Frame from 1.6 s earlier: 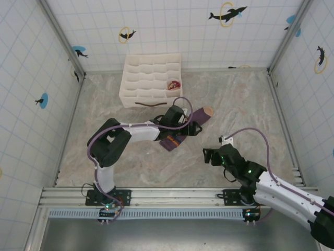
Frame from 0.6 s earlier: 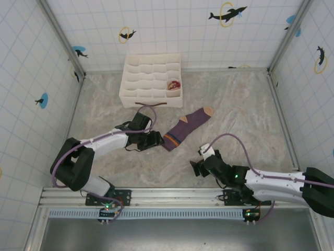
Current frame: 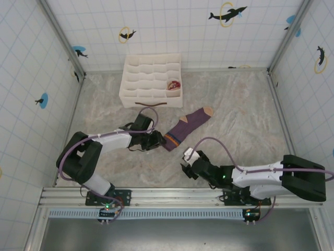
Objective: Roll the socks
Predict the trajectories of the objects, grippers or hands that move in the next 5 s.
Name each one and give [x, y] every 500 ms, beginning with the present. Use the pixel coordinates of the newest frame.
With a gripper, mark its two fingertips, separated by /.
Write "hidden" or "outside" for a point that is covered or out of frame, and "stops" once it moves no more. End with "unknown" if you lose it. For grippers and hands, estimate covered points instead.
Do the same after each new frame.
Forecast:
purple sock with tan toe: [187, 128] [187, 130] [187, 133] [186, 135] [186, 136] [187, 134] [189, 131] [189, 132] [190, 131] stops
robot's left gripper: [158, 146]/[166, 142] [167, 148]/[169, 148] [168, 156]/[169, 156] [168, 157]/[168, 157] [167, 159]/[168, 159] [159, 157]/[170, 153] [158, 153]/[167, 150] [162, 154]/[169, 152] [166, 151]/[171, 149] [169, 148]/[172, 146] [171, 147]/[171, 146]
robot's right gripper: [182, 164]/[192, 153] [180, 168]/[187, 157] [177, 167]/[182, 158] [171, 165]/[172, 162] [170, 164]/[173, 157] [172, 159]/[172, 159] [176, 154]/[176, 154] [177, 153]/[177, 153] [176, 152]/[176, 152] [177, 151]/[177, 151] [178, 147]/[183, 150]

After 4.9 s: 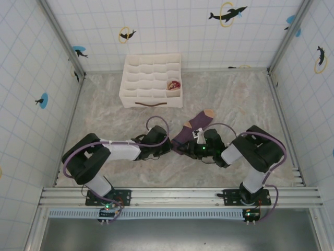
purple sock with tan toe: [192, 131] [191, 134] [189, 136] [188, 138] [188, 139] [190, 136] [190, 134] [192, 134] stops
robot's left gripper: [171, 147]/[172, 146] [169, 150]/[170, 150] [169, 154]/[169, 154] [168, 155]/[168, 154] [168, 155]/[169, 155] [165, 151]/[171, 150] [159, 150]/[167, 147] [165, 150]/[172, 147] [168, 151]/[174, 148] [174, 149]/[177, 148] [174, 147]/[175, 147]
robot's right gripper: [178, 148]/[181, 150] [177, 151]/[189, 147] [174, 164]/[180, 153] [174, 164]/[177, 155] [174, 160]/[176, 155] [175, 157]/[176, 156] [177, 155]/[177, 154] [177, 153]/[178, 153] [179, 153]/[179, 153] [179, 152]/[179, 153] [179, 150]/[184, 152]

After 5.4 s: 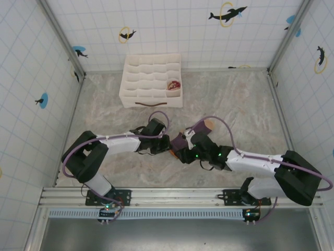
robot's left gripper: [170, 148]/[171, 148] [171, 150]/[171, 150] [171, 151]/[171, 150] [165, 150]/[175, 146] [157, 147]/[168, 142] [154, 150]/[164, 144] [162, 152]/[171, 148] [169, 149]/[174, 146] [172, 147]/[173, 146] [170, 147]/[171, 147] [170, 148]/[171, 148]
robot's right gripper: [175, 152]/[184, 148] [173, 162]/[179, 153] [174, 156]/[177, 151] [175, 155]/[176, 154] [176, 154]/[177, 153] [177, 153]/[178, 153] [175, 153]/[176, 153] [176, 151]/[177, 152] [178, 150]/[181, 151] [174, 153]/[183, 149] [167, 163]/[174, 152]

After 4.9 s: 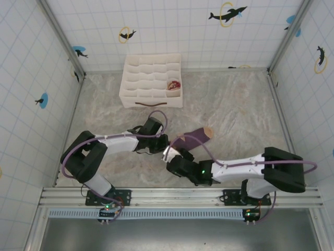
robot's left gripper: [170, 148]/[171, 148] [170, 149]/[171, 149] [168, 151]/[171, 150] [162, 150]/[172, 147] [158, 149]/[168, 146] [164, 151]/[172, 148] [169, 148]/[174, 146] [173, 146]/[174, 145] [172, 147]/[173, 146] stops
robot's right gripper: [168, 161]/[177, 150] [170, 161]/[173, 152] [174, 154]/[175, 153] [175, 153]/[176, 152] [176, 151]/[177, 150] [174, 149]/[175, 149] [176, 149]/[177, 149] [177, 148]/[181, 149] [174, 155]/[183, 149] [172, 162]/[178, 151] [175, 155]/[177, 150]

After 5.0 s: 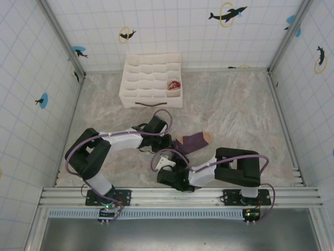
purple sock with tan toe: [192, 143] [191, 141] [188, 139] [185, 138] [185, 138] [186, 138] [183, 138] [182, 138] [180, 139] [179, 139] [181, 138]
robot's left gripper: [172, 148]/[173, 148] [166, 149]/[173, 147] [158, 147]/[169, 143] [159, 149]/[168, 146] [166, 146]/[173, 142] [174, 142]/[175, 141] [170, 142]/[170, 141] [166, 144]/[167, 144] [166, 146]/[167, 145] [164, 146]/[165, 145] [159, 149]/[169, 144]
robot's right gripper: [175, 155]/[177, 150] [177, 153]/[179, 152] [177, 151]/[179, 150] [175, 147]/[177, 146] [177, 146]/[178, 146] [179, 146]/[180, 146] [180, 149]/[186, 148] [171, 155]/[180, 145] [169, 156]/[175, 146] [168, 151]/[168, 150] [172, 148]/[173, 148]

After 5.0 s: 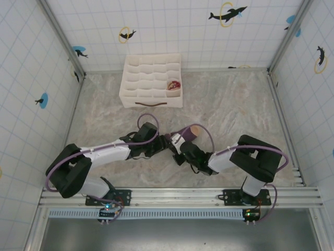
purple sock with tan toe: [182, 138] [182, 139] [186, 141] [189, 141] [185, 143] [181, 145] [178, 147] [176, 148] [177, 147] [180, 146] [184, 147]
robot's left gripper: [159, 149]/[169, 144] [159, 149]/[168, 143] [162, 148]/[170, 144] [174, 144]/[182, 141] [181, 142]/[182, 141] [170, 145]/[171, 145] [165, 150]/[166, 150] [163, 151]/[164, 151] [158, 152]/[168, 147] [159, 148]/[169, 143] [159, 148]/[169, 143]
robot's right gripper: [172, 149]/[173, 148] [177, 148]/[178, 147] [182, 148]/[183, 148] [185, 147]/[186, 147] [187, 145]/[189, 147] [179, 152]/[190, 147] [168, 160]/[177, 148] [165, 160]/[170, 151] [167, 155]/[168, 153] [175, 151]/[176, 150] [180, 152]/[182, 152]

